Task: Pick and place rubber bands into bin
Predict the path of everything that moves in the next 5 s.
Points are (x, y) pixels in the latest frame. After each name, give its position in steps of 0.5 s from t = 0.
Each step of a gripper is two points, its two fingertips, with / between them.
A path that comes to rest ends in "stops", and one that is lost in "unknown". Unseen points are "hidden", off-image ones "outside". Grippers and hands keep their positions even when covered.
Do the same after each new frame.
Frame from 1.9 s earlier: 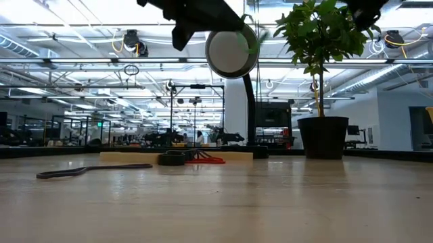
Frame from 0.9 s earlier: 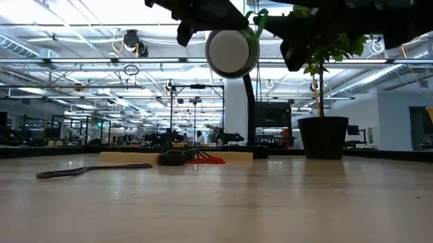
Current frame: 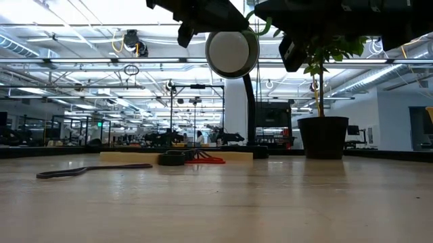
green rubber band: (258, 24) (269, 22) hidden hidden hidden hidden hidden hidden hidden hidden hidden
robot's left gripper: (246, 26)/(247, 24) (239, 41)/(247, 26) (224, 68)/(233, 54) (224, 74)/(234, 61) (224, 74)/(234, 62) (225, 74)/(234, 62) (224, 74)/(234, 61) (224, 74)/(234, 61) (224, 74)/(234, 61) (225, 72)/(231, 55) (143, 121)/(150, 116)
robot's right gripper: (256, 18)/(256, 18) (267, 10)/(267, 10) (376, 34)/(376, 34) outside outside outside outside outside outside outside outside/(347, 12)

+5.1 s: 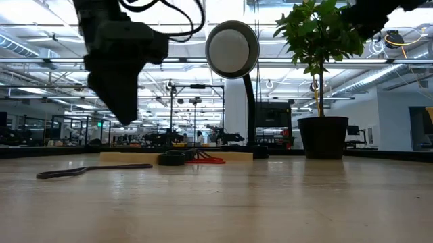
thin purple rubber band: (92, 170) (92, 170) (92, 170) (92, 170) (94, 164) (120, 127) (179, 70) (238, 12) (243, 10) (248, 7) (250, 5)
robot's left gripper: (131, 124)/(139, 120) (103, 157)/(113, 157) (90, 177)/(99, 180) (87, 179)/(92, 181) (95, 178)/(95, 178) (152, 89)/(153, 89) (231, 8)/(231, 8) outside outside outside outside
robot's right gripper: (355, 2)/(341, 19) (345, 22)/(333, 36) (343, 24)/(331, 38) (343, 24)/(331, 38) (342, 25)/(331, 38) (342, 23)/(331, 37) outside/(320, 10) outside outside outside/(244, 4) (248, 1)/(248, 1)

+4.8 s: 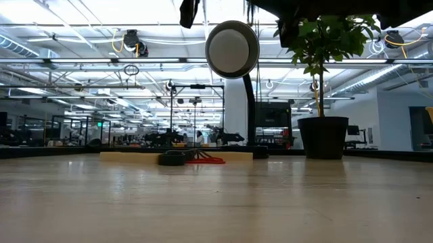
robot's left gripper: outside outside (233, 25)/(239, 1) (233, 24)/(239, 2) (233, 30)/(239, 10) (233, 31)/(239, 11) (229, 37)/(236, 18) (219, 53)/(225, 37) (194, 80)/(199, 72) (159, 105)/(159, 105) (155, 137)/(152, 141)
robot's right gripper: outside outside outside outside outside outside outside outside outside outside/(432, 53) outside/(421, 54)

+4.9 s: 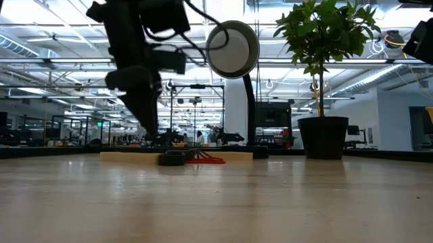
wide tan rubber band: (131, 158) (131, 158) (131, 158) (131, 149) (147, 119) (186, 67) (207, 40) (216, 38) (213, 40) (229, 41) (245, 36)
robot's left gripper: (157, 129)/(154, 132) (155, 156)/(152, 160) (153, 161)/(152, 162) (149, 158)/(149, 158) (161, 96)/(162, 96) (225, 8)/(225, 7) outside outside outside outside outside
robot's right gripper: outside/(421, 54) outside/(421, 53) outside/(422, 54) outside/(422, 52) (431, 22)/(409, 46) outside/(339, 7) outside/(273, 7) outside/(241, 11) (224, 1)/(223, 12) (225, 13)/(225, 13) (226, 9)/(226, 9)

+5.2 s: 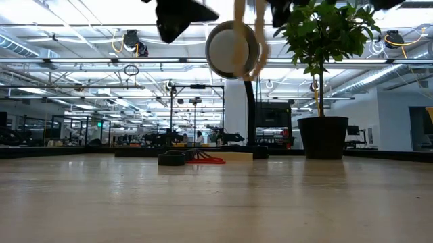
wide tan rubber band: (250, 32) (322, 22) hidden hidden hidden hidden hidden hidden hidden hidden hidden
robot's left gripper: (218, 16)/outside (187, 70)/(191, 47) (192, 75)/(199, 56) (194, 78)/(202, 60) (194, 77)/(202, 60) (194, 77)/(202, 60) (194, 77)/(202, 60) (194, 77)/(202, 60) (194, 77)/(204, 58) (201, 73)/(210, 58) (189, 95)/(194, 87)
robot's right gripper: outside outside outside outside outside outside outside outside (398, 30)/(387, 39) outside/(365, 6) outside/(364, 3)

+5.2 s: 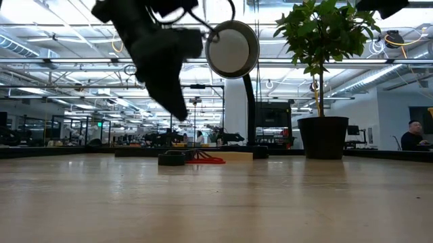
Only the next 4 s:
wide black rubber band: (175, 158) (175, 158) (174, 158) (169, 145) (165, 100) (183, 68) (201, 36) (216, 24) (224, 27)
thin dark rubber band: (194, 156) (194, 156) (193, 156) (186, 155) (166, 154) (165, 159) (165, 163) stops
robot's left gripper: (186, 117)/(189, 113) (175, 156)/(175, 159) (171, 164)/(171, 165) (162, 158)/(162, 158) (179, 48)/(179, 47) outside outside stops
robot's right gripper: outside/(359, 7) (363, 8)/(356, 14) (364, 35)/(356, 40) (363, 31)/(355, 36) (362, 29)/(355, 33) outside/(349, 6) outside outside outside/(230, 1)

